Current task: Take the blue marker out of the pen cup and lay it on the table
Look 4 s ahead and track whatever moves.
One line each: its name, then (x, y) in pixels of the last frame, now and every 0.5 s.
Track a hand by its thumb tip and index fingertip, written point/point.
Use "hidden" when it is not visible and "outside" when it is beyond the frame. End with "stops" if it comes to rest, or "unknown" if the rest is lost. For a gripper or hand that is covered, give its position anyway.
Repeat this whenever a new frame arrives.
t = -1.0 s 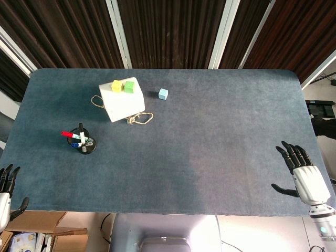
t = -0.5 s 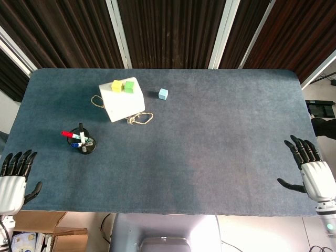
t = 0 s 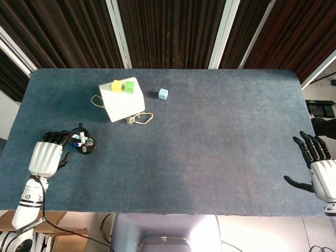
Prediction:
blue-capped white marker: (82, 144) (82, 144) (82, 144) (77, 144) (79, 142) (105, 138) (132, 137) (138, 145) (146, 151)
left robot hand: (70, 152)/(68, 133) (74, 149)/(76, 137) (78, 144)/(79, 138) (78, 143)/(79, 138) (79, 144)/(79, 138) (106, 140)/(106, 134) (139, 137)/(143, 123) (119, 142)/(122, 114) (84, 146)/(82, 116)

